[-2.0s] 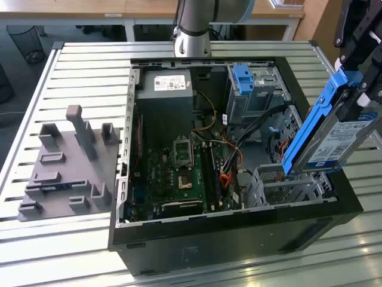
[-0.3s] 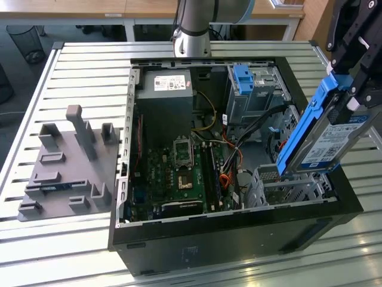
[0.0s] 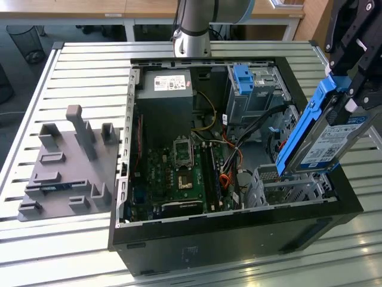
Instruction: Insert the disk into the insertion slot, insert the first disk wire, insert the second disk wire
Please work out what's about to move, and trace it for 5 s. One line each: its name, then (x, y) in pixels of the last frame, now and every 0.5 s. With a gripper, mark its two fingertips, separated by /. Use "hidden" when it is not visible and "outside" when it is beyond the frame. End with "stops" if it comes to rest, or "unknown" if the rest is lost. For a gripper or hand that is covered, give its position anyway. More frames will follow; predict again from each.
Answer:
hard disk in blue caddy: (333, 128) (331, 129) (327, 130) (324, 131) (321, 132) (320, 133) (318, 134) (316, 134) (315, 135) stops
black two-finger gripper: (333, 122)/(328, 108) (330, 123)/(326, 110) (325, 125)/(321, 111) (321, 126)/(317, 112) (319, 127)/(315, 114) (317, 128)/(313, 114) (315, 129)/(311, 116) (313, 130)/(309, 117) (311, 131)/(308, 117) (310, 131)/(306, 118) (308, 132)/(305, 119)

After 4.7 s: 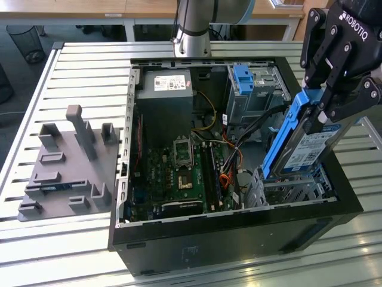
hard disk in blue caddy: (313, 136) (311, 137) (310, 138) (308, 139) (307, 141) (305, 142) (304, 144) (302, 146) (301, 147) (300, 149) (299, 150)
black two-finger gripper: (309, 132)/(306, 118) (308, 133)/(304, 120) (306, 135)/(303, 121) (305, 136)/(302, 123) (304, 138)/(300, 125) (303, 139)/(299, 126) (301, 141)/(298, 129) (300, 143)/(296, 131) (299, 145)/(295, 133) (298, 147)/(294, 134) (297, 148)/(293, 136)

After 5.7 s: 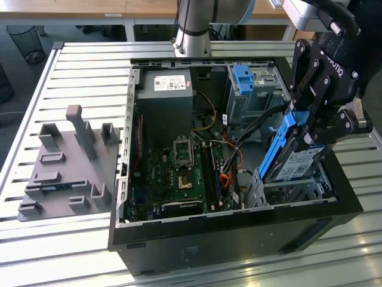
hard disk in blue caddy: (298, 151) (298, 152) (297, 153) (297, 153) (296, 155) (295, 156) (295, 156) (294, 158) (293, 159) stops
black two-finger gripper: (296, 149)/(292, 138) (295, 150)/(292, 138) (295, 151)/(291, 139) (294, 152)/(291, 140) (294, 153)/(290, 141) (293, 154)/(289, 143) (292, 156)/(289, 144) (291, 156)/(288, 145) (291, 158)/(287, 146) (290, 159)/(287, 148) (289, 161)/(286, 149)

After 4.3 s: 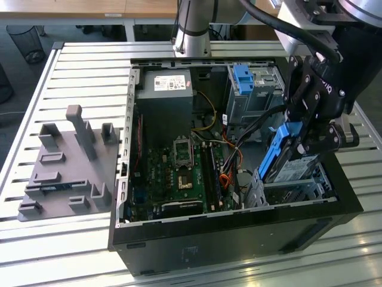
hard disk in blue caddy: (293, 159) (292, 160) (292, 161) (291, 162) (290, 164) (289, 165) (288, 166) (288, 167) (287, 168) (286, 169) (285, 171)
black two-finger gripper: (290, 158)/(287, 147) (289, 160)/(286, 149) (288, 161)/(285, 150) (287, 163)/(284, 152) (286, 164)/(284, 153) (286, 166)/(283, 155) (285, 167)/(282, 156) (284, 168)/(281, 157) (283, 170)/(280, 159) (282, 171)/(279, 160) (282, 174)/(279, 161)

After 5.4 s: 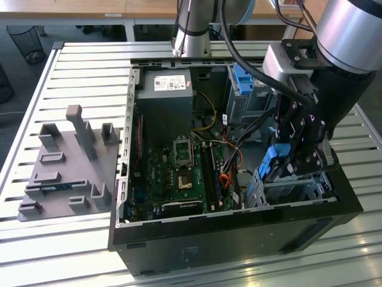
hard disk in blue caddy: (284, 173) (281, 180) (277, 187) (275, 191) stops
black two-finger gripper: (281, 176)/(278, 160) (280, 173)/(277, 159) (279, 170)/(276, 157) (278, 168)/(276, 156) (278, 168)/(276, 156) (278, 168)/(276, 155) (278, 167)/(276, 155) (280, 167)/(278, 155) (283, 167)/(281, 155) (286, 167)/(284, 156) (289, 166)/(286, 156)

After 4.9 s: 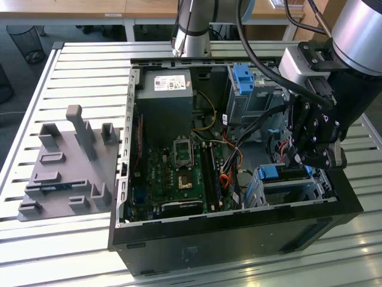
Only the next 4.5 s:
black two-finger gripper: (288, 166)/(286, 156) (290, 163)/(288, 156) (289, 159)/(288, 154) (288, 156)/(287, 152) (289, 154)/(288, 151) (291, 153)/(290, 150) (293, 152)/(292, 149) (295, 152)/(294, 149) stops

